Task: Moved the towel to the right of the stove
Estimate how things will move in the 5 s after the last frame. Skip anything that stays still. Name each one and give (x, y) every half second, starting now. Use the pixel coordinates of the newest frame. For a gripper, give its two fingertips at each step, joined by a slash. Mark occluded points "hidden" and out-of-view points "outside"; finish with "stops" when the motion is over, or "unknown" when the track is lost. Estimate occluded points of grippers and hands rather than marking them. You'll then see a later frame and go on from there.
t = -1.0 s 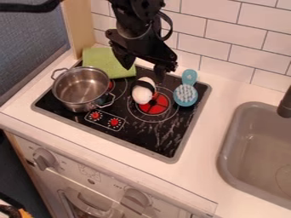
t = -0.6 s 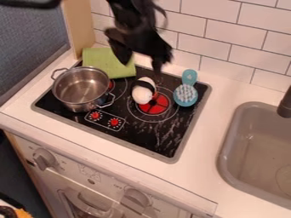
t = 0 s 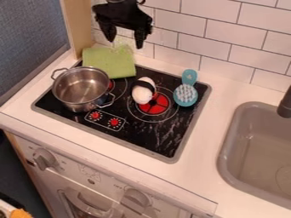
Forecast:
green towel: (109, 63) (109, 63) (109, 63) (108, 68) (124, 84) (144, 104) (158, 116) (162, 118) stops
white toy sushi with black band: (143, 91) (143, 91) (143, 91) (143, 91) (159, 105) (179, 122) (192, 135) (195, 140) stops
teal scrub brush: (186, 90) (186, 90) (186, 90) (186, 90) (191, 92) (196, 94) (199, 96) stops
black robot gripper: (111, 41)/(139, 48) (96, 46)/(122, 53) (94, 56)/(119, 61) (91, 65)/(116, 70) (109, 81)/(135, 88) (132, 98)/(160, 108) (145, 108)/(175, 120) (144, 99)/(174, 112) (135, 68)/(169, 79) (129, 59)/(165, 69) (130, 59)/(165, 69)

